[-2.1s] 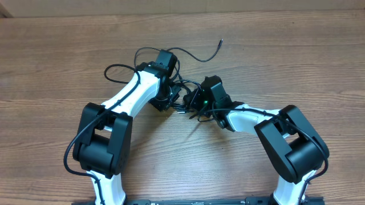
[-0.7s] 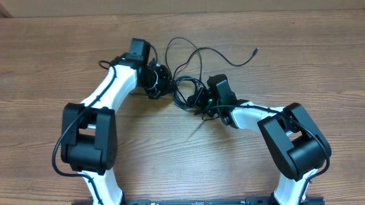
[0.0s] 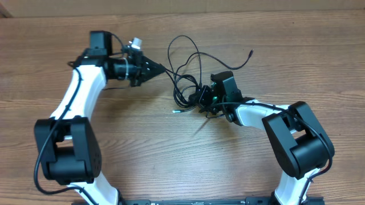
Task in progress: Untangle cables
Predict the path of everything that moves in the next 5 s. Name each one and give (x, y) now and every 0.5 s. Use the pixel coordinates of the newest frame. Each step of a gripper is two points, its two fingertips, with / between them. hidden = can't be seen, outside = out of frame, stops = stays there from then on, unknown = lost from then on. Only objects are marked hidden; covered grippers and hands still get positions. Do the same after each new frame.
tangled black cables: (190, 81) (187, 83) (188, 84) (188, 84) (188, 84) (188, 84) (187, 84) (186, 84) (185, 84) (184, 84) (181, 84)
robot's left gripper: (164, 68)/(164, 68) (137, 59)/(137, 59) (149, 90)/(159, 82) (157, 99)/(173, 91) (162, 97)/(174, 90) (165, 95)/(171, 92) (168, 94)/(168, 93) (157, 80)/(157, 80) (147, 90)/(162, 81) (160, 93)/(163, 92) (157, 88)/(157, 88)

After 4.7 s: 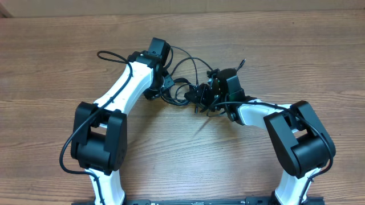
tangled black cables: (184, 84) (179, 84) (177, 84) (177, 85) (175, 89) (175, 90) (177, 91) (177, 91) (177, 91) (177, 93) (179, 95)
robot's left gripper: (162, 93)/(162, 92) (153, 78)/(153, 78) (145, 68)/(145, 68) (147, 61)/(147, 61) (151, 69)/(151, 69) (164, 92)/(175, 87) (159, 106)/(170, 102) (165, 108)/(165, 108) (172, 96)/(179, 94) (180, 99)/(180, 99) (188, 101)/(188, 101)
robot's right gripper: (186, 96)/(187, 96) (187, 97)/(187, 97) (188, 98)/(188, 98) (189, 97)/(189, 97) (185, 93)/(192, 98) (186, 94)/(187, 94) (194, 99)/(196, 100) (193, 95)/(196, 97) stops

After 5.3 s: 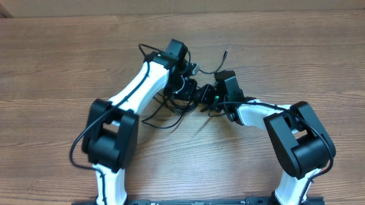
robot's left gripper: (193, 97)/(193, 97) (191, 86)/(193, 86) (178, 91)/(187, 91) (184, 95)/(184, 95) (187, 97)/(187, 97) (192, 98)/(192, 98) (186, 91)/(186, 91) (160, 85)/(160, 85) (155, 85)/(155, 85) (160, 89)/(170, 88) (173, 103)/(182, 103)

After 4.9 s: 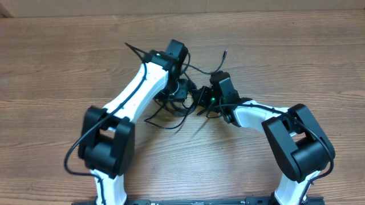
robot's left gripper: (171, 101)/(181, 100) (182, 101)/(185, 101) (183, 99)/(183, 99) (186, 96)/(186, 96) (190, 92)/(190, 92) (187, 91)/(187, 91) (186, 90)/(187, 90) (188, 91)/(188, 91) (189, 91)/(189, 91) (187, 90)/(187, 90) (182, 87)/(182, 87)
robot's right gripper: (195, 96)/(198, 97) (193, 95)/(198, 97) (189, 96)/(196, 100) (187, 93)/(198, 99) (187, 93)/(198, 99) (187, 93)/(198, 99) (183, 94)/(196, 100) (182, 94)/(195, 99) (184, 93)/(196, 98) stops

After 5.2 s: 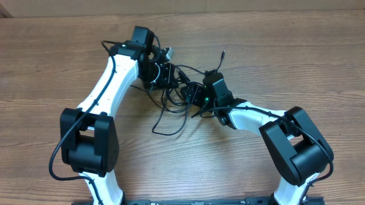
robot's left gripper: (177, 85)/(177, 85) (172, 84)/(172, 84) (171, 83)/(171, 83) (169, 82)/(169, 82) (153, 81)/(159, 79) (171, 85)/(180, 83) (178, 87)/(183, 86) (176, 87)/(185, 86) (182, 87)/(183, 87) stops
robot's right gripper: (184, 92)/(197, 97) (183, 92)/(197, 97) (182, 90)/(197, 96) (188, 95)/(195, 98) (193, 89)/(202, 93) (198, 92)/(206, 95) (194, 94)/(202, 96) (194, 94)/(201, 96) (194, 94)/(201, 96) (192, 94)/(198, 96) (193, 97)/(193, 97)

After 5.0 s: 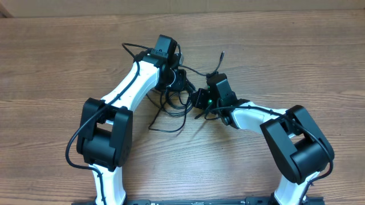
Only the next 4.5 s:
robot's left gripper: (182, 87)/(182, 87) (171, 82)/(172, 82) (171, 82)/(171, 82) (170, 81)/(170, 81) (163, 81)/(163, 81) (162, 86)/(163, 86) (173, 84)/(173, 84) (186, 86)/(186, 86) (191, 88)/(191, 88) (193, 88)/(193, 88)
robot's right gripper: (193, 97)/(193, 97) (187, 98)/(187, 98) (185, 101)/(185, 101) (182, 111)/(182, 111) (189, 109)/(189, 109) (182, 136)/(182, 136) (183, 113)/(184, 113) (203, 100)/(207, 102) (198, 104)/(201, 106) (194, 102)/(197, 104)

